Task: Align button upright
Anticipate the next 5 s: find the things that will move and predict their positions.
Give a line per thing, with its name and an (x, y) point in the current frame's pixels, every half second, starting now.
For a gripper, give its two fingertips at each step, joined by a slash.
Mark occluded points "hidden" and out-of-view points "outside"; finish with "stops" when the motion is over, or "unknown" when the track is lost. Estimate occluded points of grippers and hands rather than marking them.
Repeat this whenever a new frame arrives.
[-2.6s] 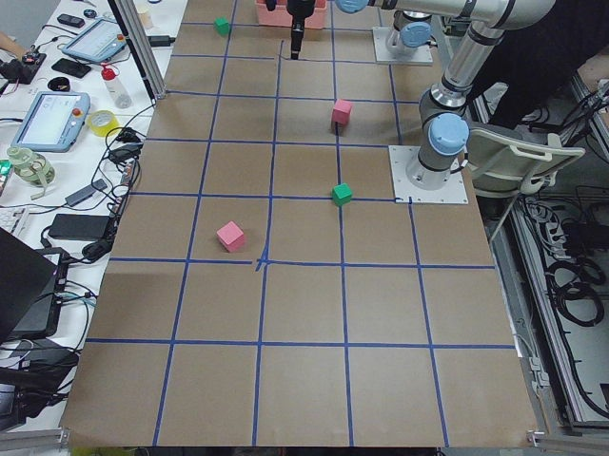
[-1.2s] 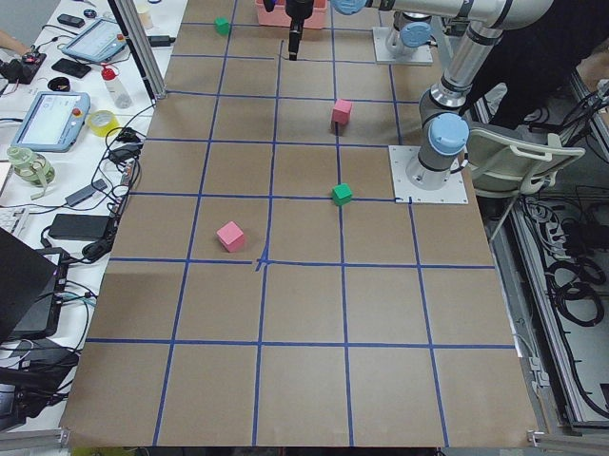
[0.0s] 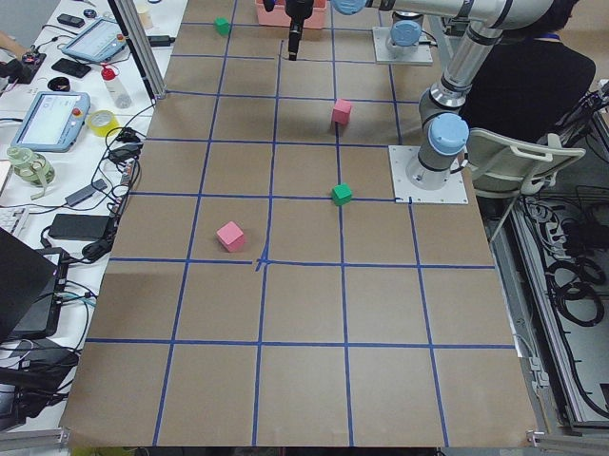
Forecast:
robot's right gripper: outside outside outside outside (286, 8)/outside (288, 11)/(294, 2) (289, 7)/(292, 3) outside outside (265, 3)/outside (259, 37)/(259, 32)

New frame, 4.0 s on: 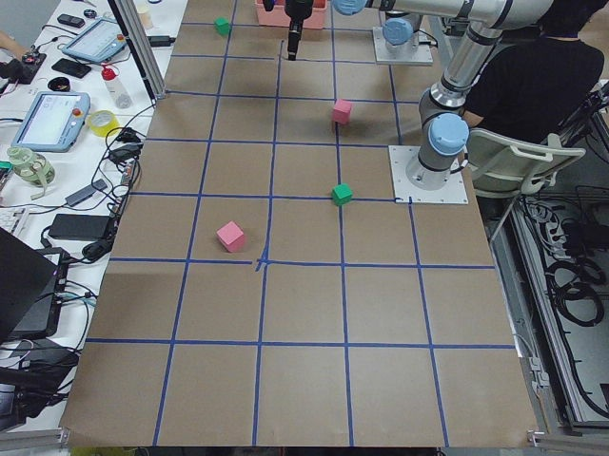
yellow-capped black push button: hidden hidden (257, 37) (256, 63) (256, 78) (257, 90) (257, 99) stops
robot's left gripper: (292, 61)/(295, 42) (291, 61)/(295, 42) (291, 61)/(295, 42) (291, 61)/(295, 42) (291, 61)/(295, 42) (291, 61)/(295, 42) (296, 63)/(299, 44) (302, 67)/(303, 48) (295, 81)/(296, 62) (289, 85)/(285, 68) (284, 89)/(279, 73)
robot's right gripper: outside (265, 1)/outside (259, 36)/(259, 31) (258, 66)/(258, 60) (260, 83)/(260, 78) (258, 92)/(258, 87) (259, 97)/(259, 91) (259, 82)/(258, 68) (265, 36)/(264, 22) (281, 11)/outside (286, 11)/outside

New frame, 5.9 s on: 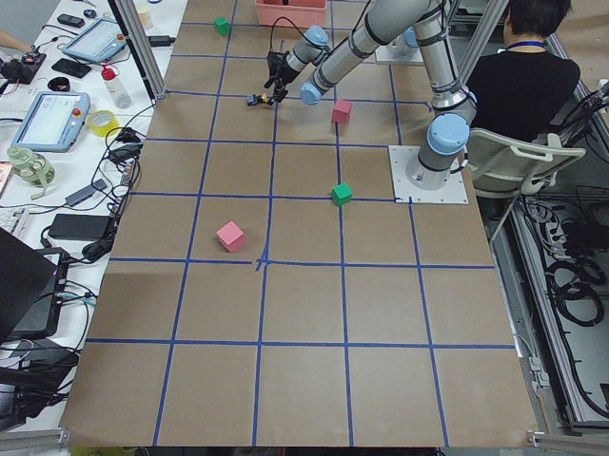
yellow-capped black push button: (257, 99) (256, 99) (256, 98) (255, 98) (256, 93) (261, 88) (272, 86) (274, 88) stops
robot's left gripper: (269, 105)/(266, 89) (267, 106)/(265, 93) (265, 108)/(263, 95) (262, 103)/(261, 96) (258, 97)/(258, 90) (269, 91)/(268, 83) (282, 83)/(277, 76) (287, 86)/(281, 80) (284, 87)/(278, 81) (284, 86)/(270, 72) (273, 81)/(261, 63)

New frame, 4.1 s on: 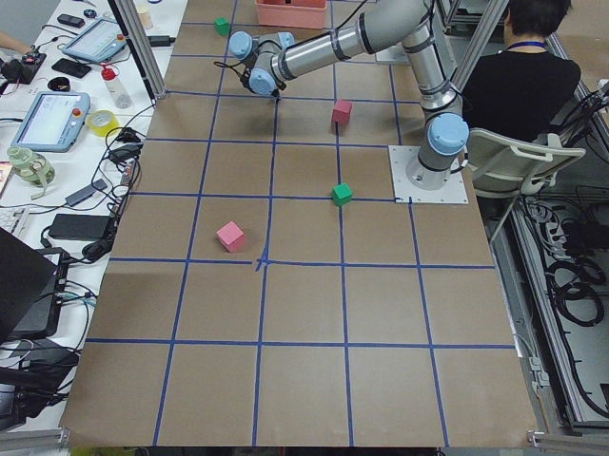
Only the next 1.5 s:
robot's left gripper: (284, 88)/(277, 81) (281, 84)/(267, 69) (271, 81)/(261, 62) (272, 85)/(270, 65)

